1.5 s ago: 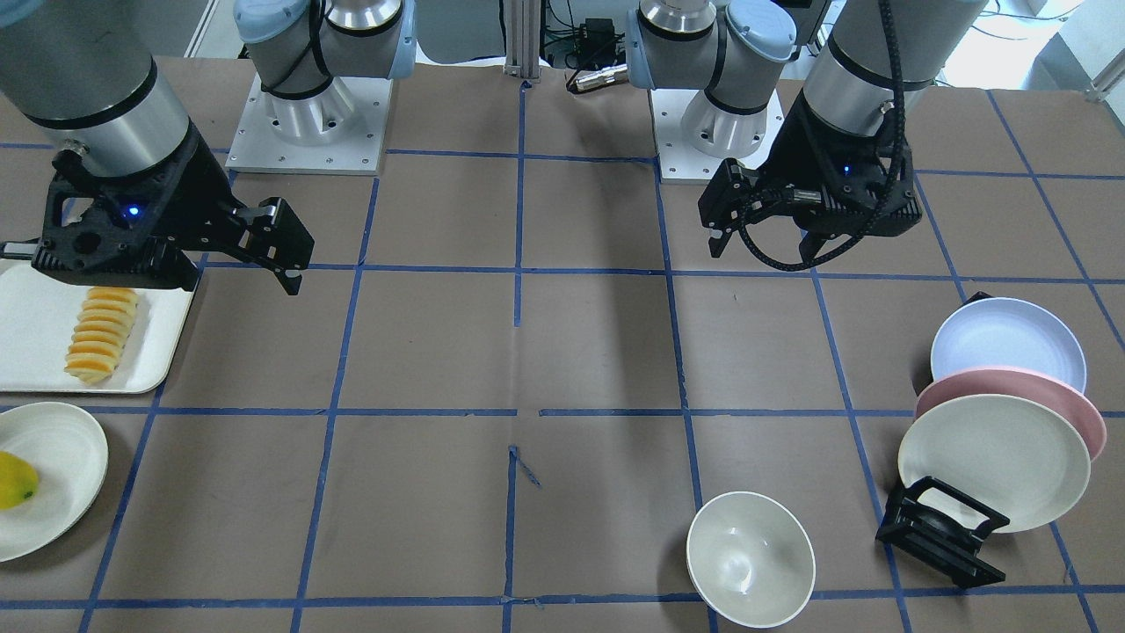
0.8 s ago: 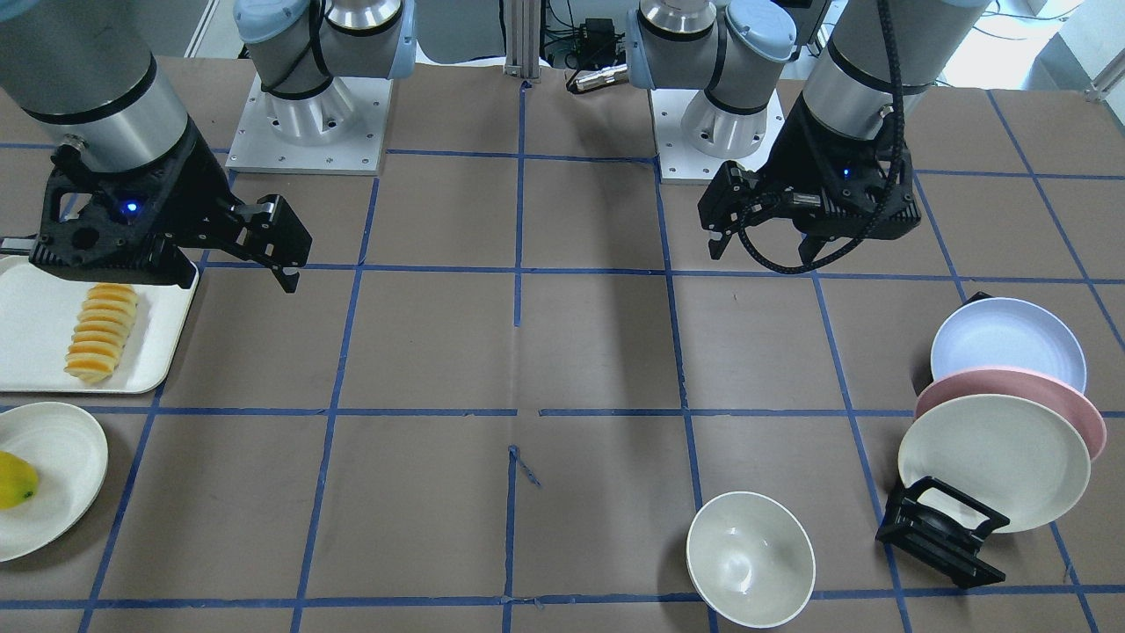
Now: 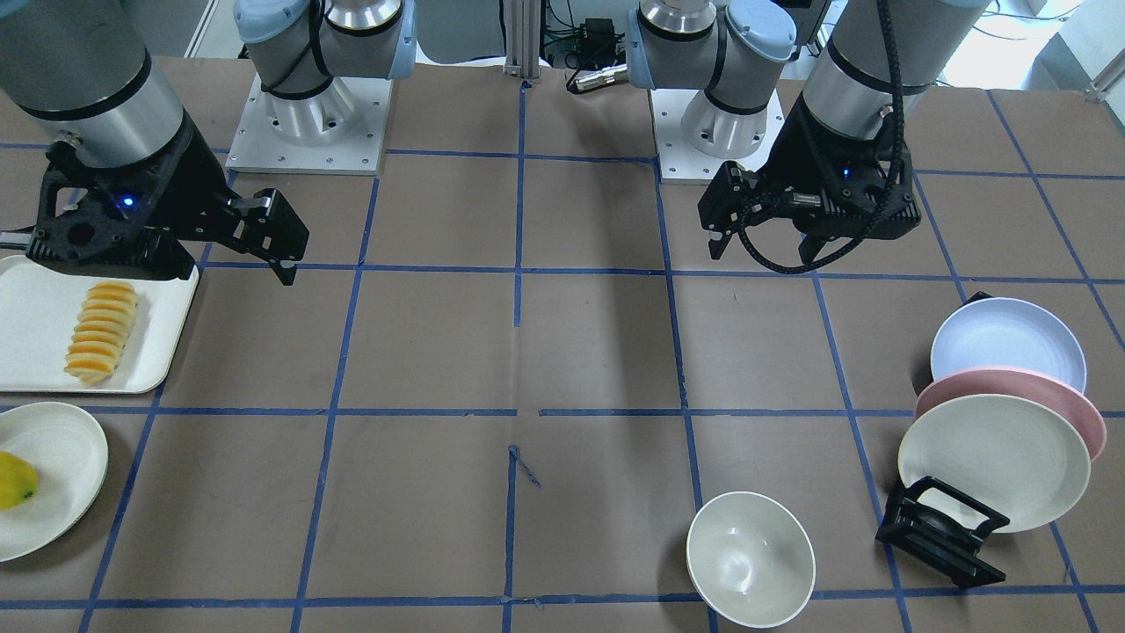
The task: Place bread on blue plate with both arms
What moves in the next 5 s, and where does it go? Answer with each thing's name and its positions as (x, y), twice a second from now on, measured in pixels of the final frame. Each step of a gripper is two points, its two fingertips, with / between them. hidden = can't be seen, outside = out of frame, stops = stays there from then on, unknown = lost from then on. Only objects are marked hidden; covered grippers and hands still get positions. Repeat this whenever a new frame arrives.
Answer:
robot's left gripper: (798, 259)/(716, 254) (811, 254)/(728, 252) (813, 253)/(730, 252) (837, 251)/(753, 252) (935, 234)/(856, 247) (1076, 210)/(1017, 243) (1110, 253)/(1067, 289) (1075, 284)/(1040, 318) (1078, 293)/(1047, 324) (1064, 307)/(1039, 330) (1053, 317)/(1042, 328)
robot's right gripper: (291, 279)/(199, 273) (293, 279)/(202, 274) (294, 280)/(202, 274) (287, 280)/(196, 274) (201, 297)/(118, 285) (120, 311)/(42, 303) (94, 310)/(22, 300) (81, 317)/(12, 307) (115, 312)/(54, 307) (128, 326)/(66, 322) (148, 324)/(87, 324)

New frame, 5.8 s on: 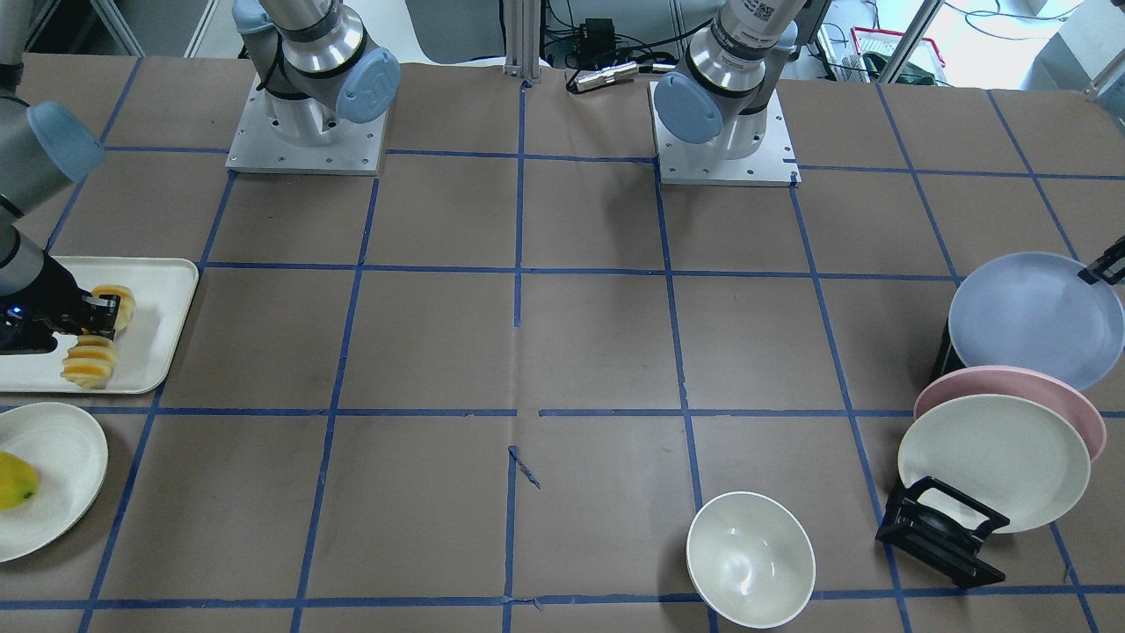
ridged bread loaf: (98, 336) (80, 338) (64, 340) (82, 348) (99, 355) (160, 362) (258, 369) (359, 375) (460, 381) (520, 386) (515, 389)
blue plate: (1035, 322) (979, 291) (917, 265) (753, 314) (590, 363) (517, 394) stops
robot's left gripper: (1085, 280)/(1085, 280) (1077, 215)/(1077, 215) (965, 226)/(965, 226) (757, 298)/(757, 298) (616, 382)/(616, 382) (585, 413)/(585, 413) (625, 411)/(576, 392) (693, 335)/(621, 315) (734, 241)/(655, 224) (774, 229)/(690, 216) (788, 245)/(701, 240)
robot's right gripper: (114, 334)/(102, 335) (97, 335)/(85, 336) (73, 340)/(62, 341) (67, 343)/(55, 344) (86, 348)/(74, 349) (193, 364)/(182, 364) (296, 356)/(285, 356) (404, 368)/(394, 368) (505, 379)/(496, 379) (532, 379)/(516, 377) (541, 385)/(483, 379)

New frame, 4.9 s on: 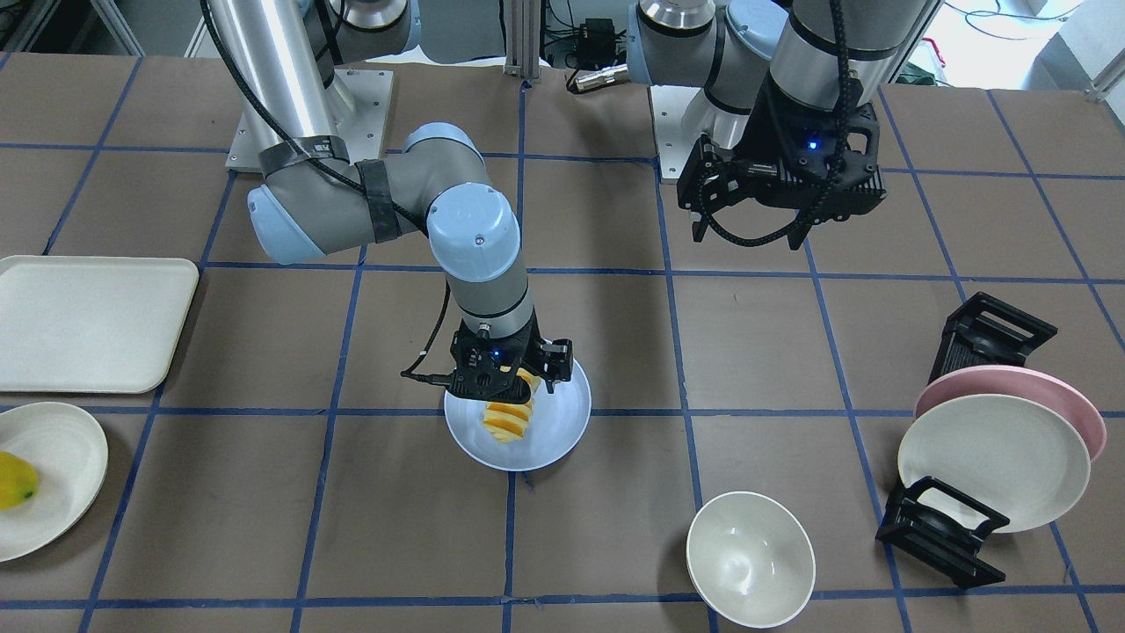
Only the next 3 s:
robot's right gripper: (544, 384)/(497, 379) (472, 367)/(396, 360) (349, 295)/(258, 291) (319, 288)/(227, 284) stops

